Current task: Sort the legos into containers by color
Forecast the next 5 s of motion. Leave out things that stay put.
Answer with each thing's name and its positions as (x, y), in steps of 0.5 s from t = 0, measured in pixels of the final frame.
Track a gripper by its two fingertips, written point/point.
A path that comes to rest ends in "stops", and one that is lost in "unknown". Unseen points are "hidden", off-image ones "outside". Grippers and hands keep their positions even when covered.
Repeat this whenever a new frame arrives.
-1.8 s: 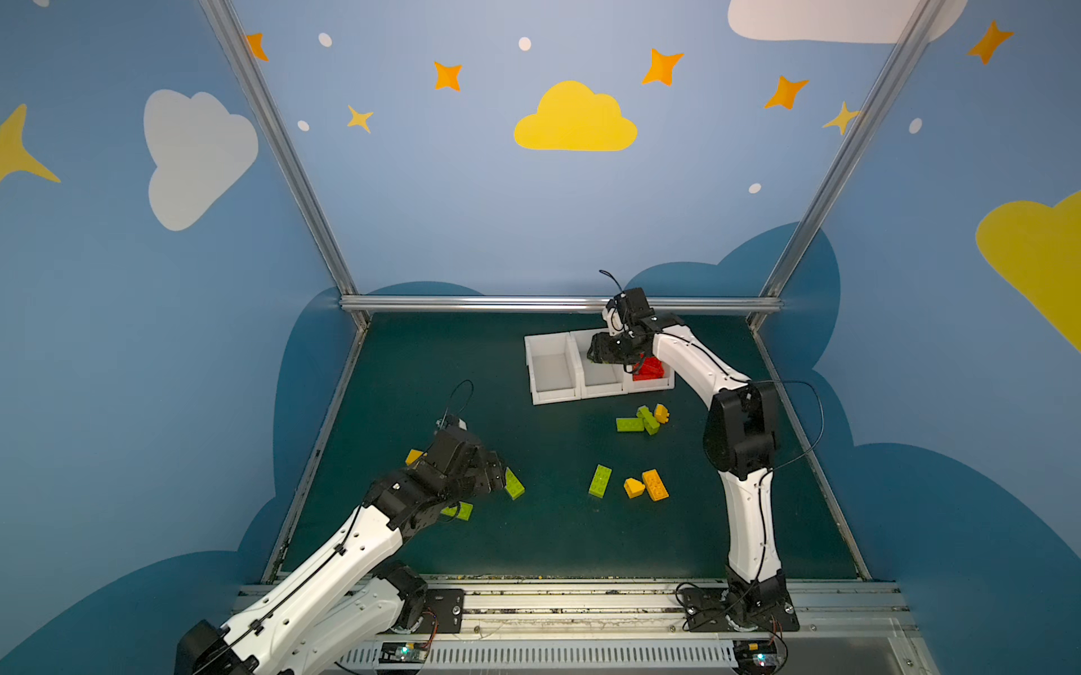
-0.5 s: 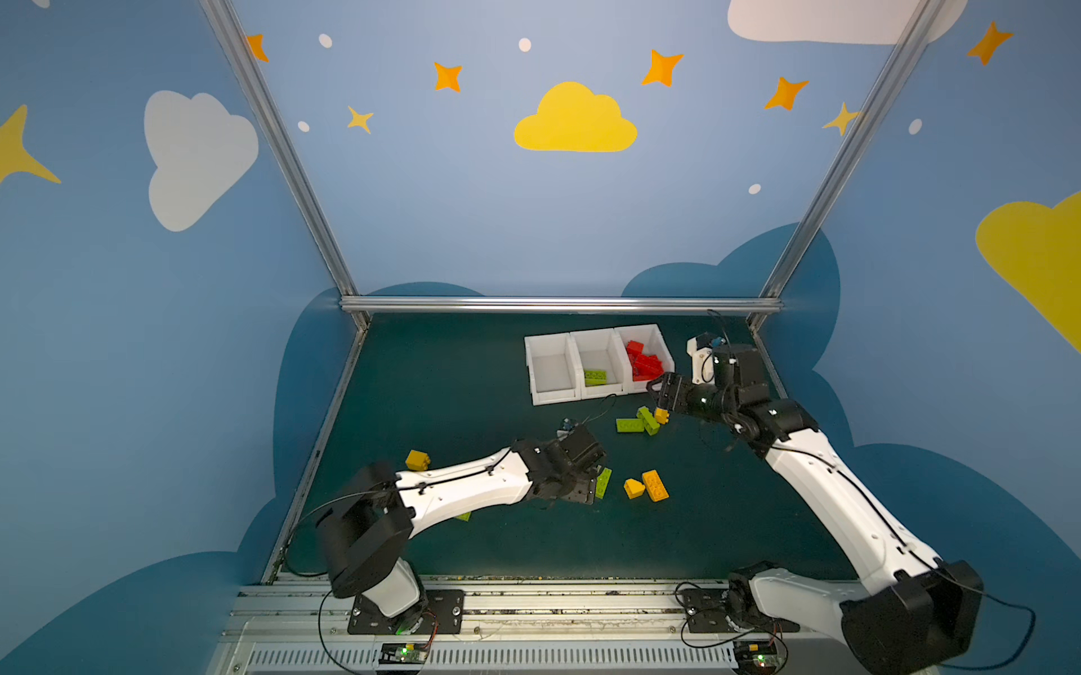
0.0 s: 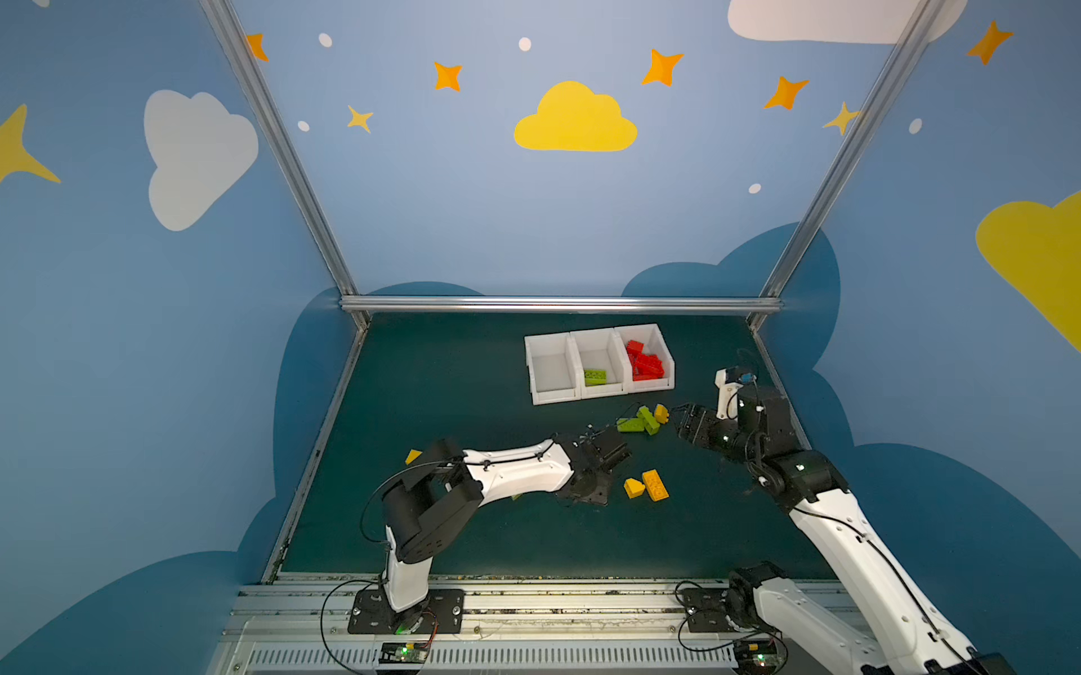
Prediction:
left gripper: (588, 496)/(606, 499) (588, 494)/(613, 499) (586, 480)/(608, 485) (588, 431)/(606, 435) (583, 419)/(602, 422) (571, 463)/(594, 467) (572, 467)/(595, 471) (574, 468)/(594, 471) (576, 460)/(595, 464) (586, 417)/(603, 418) (598, 373)/(612, 373)
right gripper: (677, 415)/(677, 434) (682, 420)/(682, 440) (681, 427)/(681, 447) (672, 435)/(672, 454) (665, 440)/(665, 459) (664, 442)/(664, 461) stops

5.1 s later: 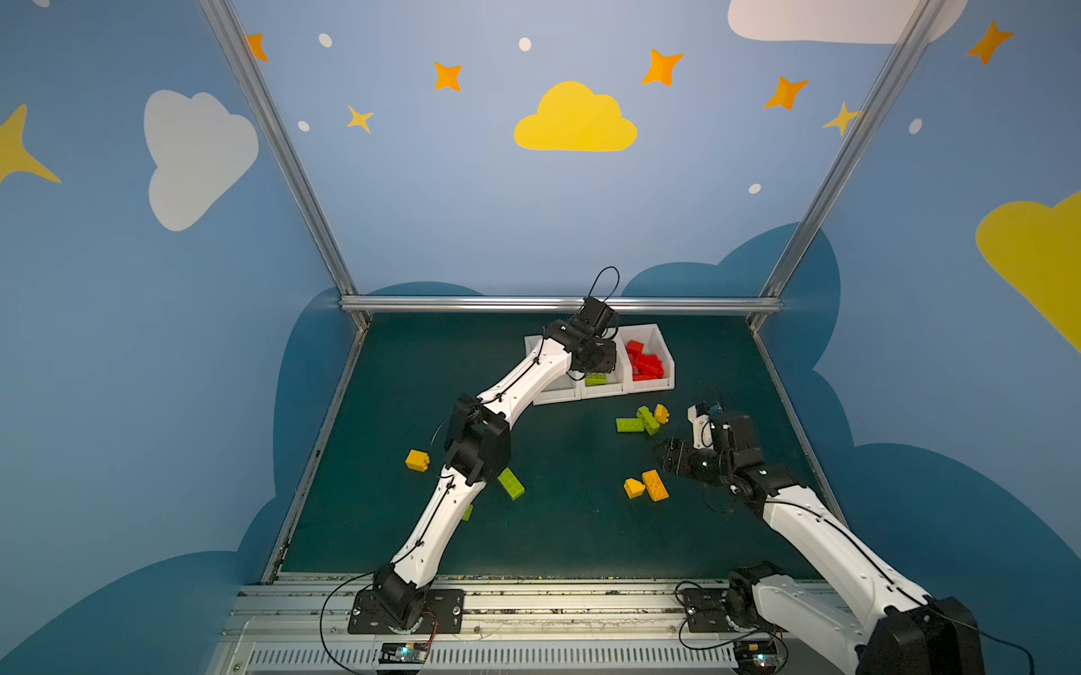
green lego brick: (647, 420) (647, 420) (647, 420) (647, 420) (647, 420) (649, 420) (640, 394) (628, 368) (607, 349) (602, 357) (598, 364)
left gripper: (600, 366)/(613, 366) (596, 361)/(613, 358) (606, 364)/(607, 377) (576, 407)/(571, 427) (547, 449)/(542, 469) (549, 447)/(544, 469) (543, 453)/(537, 476) (536, 458)/(530, 482) (524, 462)/(521, 485) (520, 476)/(526, 486) (516, 491)/(531, 487)
right gripper: (657, 447)/(657, 466) (654, 447)/(654, 466) (654, 422)/(655, 440) (647, 410)/(654, 427) (645, 413)/(659, 429) (645, 418)/(657, 424) (639, 393)/(647, 402) (628, 368)/(633, 379) (608, 346)/(610, 358) stops

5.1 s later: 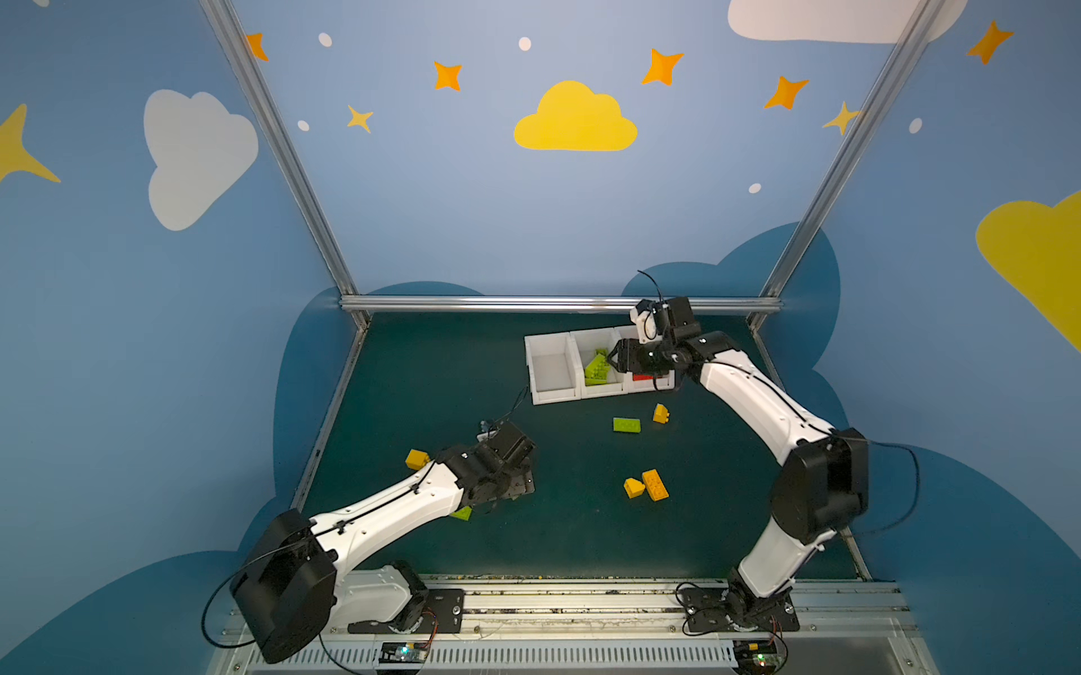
green lego brick: hidden hidden hidden (517, 484) hidden (581, 395) (599, 366) stops
left gripper: (515, 494)/(532, 488) (505, 497)/(534, 488) (505, 496)/(532, 486) (510, 495)/(527, 486) (538, 453)/(555, 448) (570, 403)/(587, 400) (593, 364)/(609, 360) (592, 348)/(608, 343) (587, 336)/(601, 329) (577, 340)/(588, 329) (536, 386)/(545, 363)
right gripper: (610, 351)/(611, 366) (629, 393)/(631, 409) (627, 397)/(628, 413) (627, 398)/(628, 415) (630, 412)/(633, 428) (634, 431)/(638, 448) (637, 438)/(640, 455) (637, 440)/(640, 457) (637, 442)/(640, 459) (637, 436)/(639, 455) (624, 428)/(625, 448)

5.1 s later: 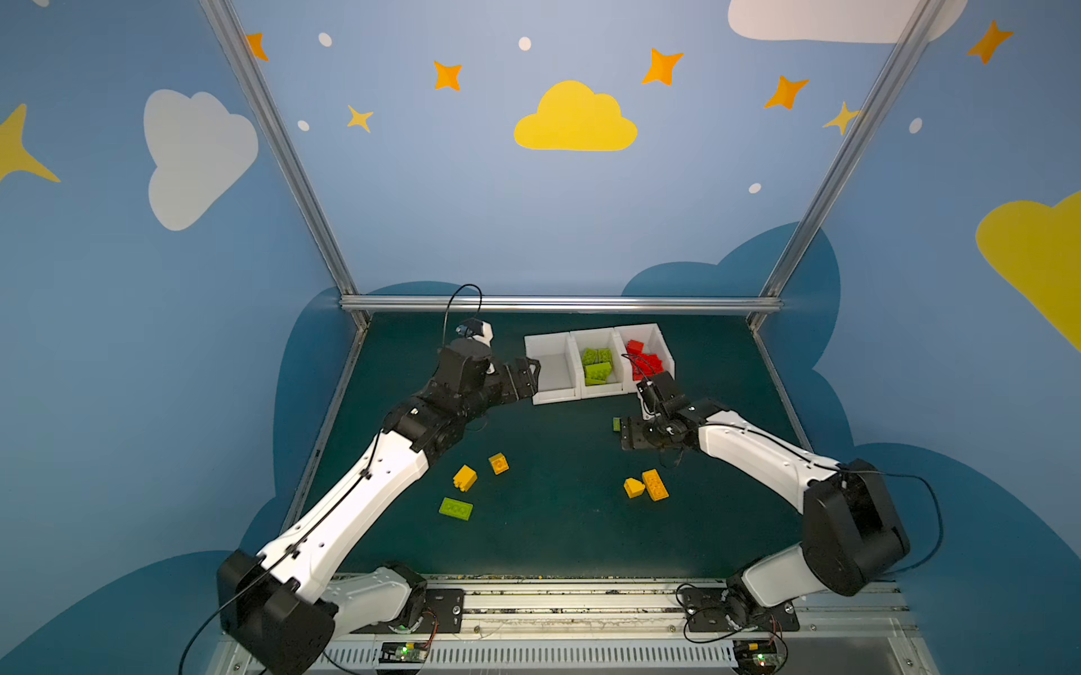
green lego brick: (627, 425) hidden hidden hidden hidden hidden hidden (595, 356) stops
left gripper: (530, 393)/(539, 368) (471, 471)/(480, 444) (465, 478)/(474, 451) (463, 481)/(471, 454) (463, 481)/(471, 454) (463, 481)/(471, 454) (464, 481)/(473, 454) (465, 482)/(476, 461) (454, 503)/(474, 485) (448, 517)/(473, 501) (445, 521)/(473, 505)
right gripper: (622, 427)/(623, 447) (613, 417)/(615, 435) (614, 417)/(616, 435) (617, 418)/(619, 433) (613, 399)/(614, 412) (597, 362)/(599, 375) (590, 346)/(592, 358) (587, 340)/(588, 356) (609, 353)/(611, 370) (622, 380)/(624, 398) (626, 393)/(630, 411)

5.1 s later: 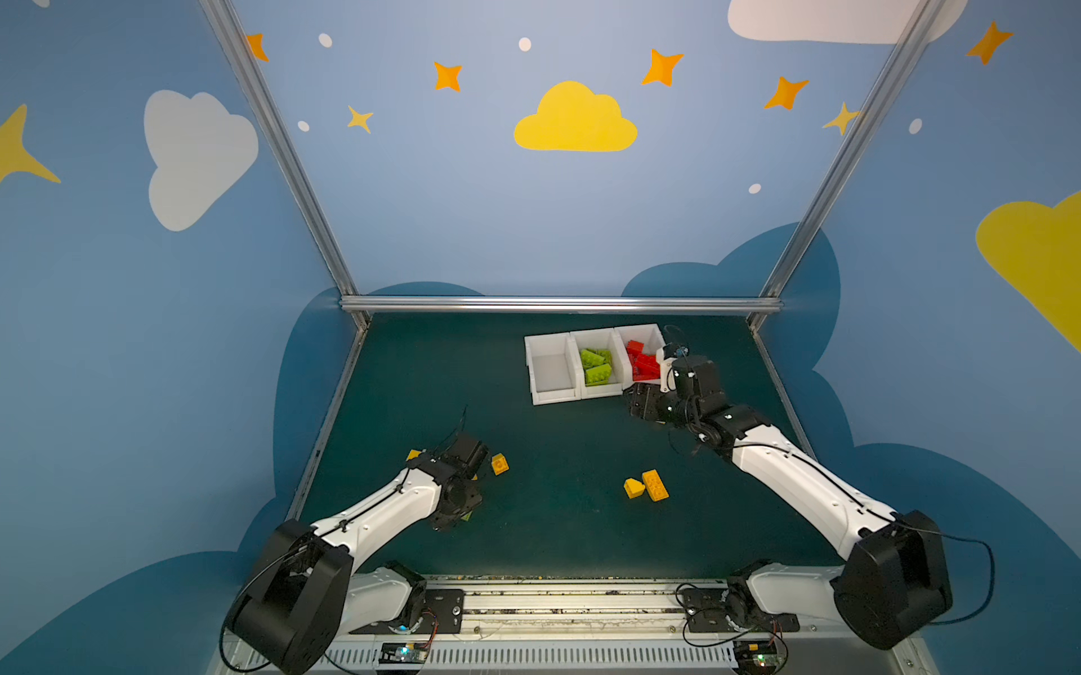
green lego brick: (456, 508) (460, 508) (474, 474) (515, 402) (562, 348) (590, 333) (596, 351) stops
left gripper: (444, 521)/(473, 505) (453, 516)/(473, 502) (468, 481)/(487, 467) (510, 407)/(526, 395) (558, 353)/(573, 342) (582, 335)/(597, 322) (581, 344)/(598, 331) (576, 334)/(589, 321) (542, 402)/(551, 383) (498, 455)/(508, 436) (473, 484)/(485, 466)
right gripper: (627, 393)/(630, 412) (627, 395)/(630, 413) (630, 399)/(634, 418) (637, 415)/(640, 433) (636, 425)/(640, 444) (635, 431)/(640, 449) (635, 432)/(640, 451) (655, 407)/(659, 424) (648, 404)/(667, 420) (650, 410)/(669, 420) (633, 394)/(645, 403)

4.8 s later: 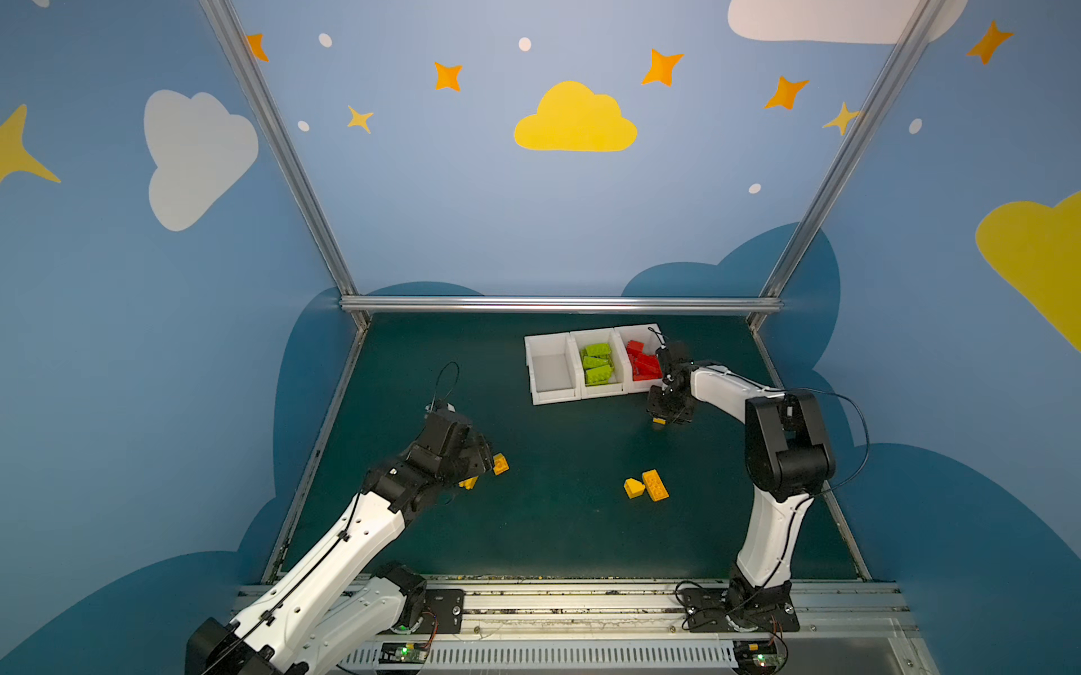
small yellow lego piece: (660, 417) hidden (542, 375) stops
left gripper: (481, 474)/(492, 456) (462, 499)/(476, 482) (459, 505)/(475, 489) (459, 503)/(483, 485) (458, 498)/(489, 476) (453, 496)/(490, 472) (441, 505)/(470, 488) (446, 496)/(471, 481) (459, 489)/(485, 475) stops
right gripper: (652, 413)/(667, 420) (604, 366)/(611, 377) (560, 348)/(567, 360) (567, 349)/(571, 363) (589, 375)/(595, 390) (601, 393)/(608, 408) stops

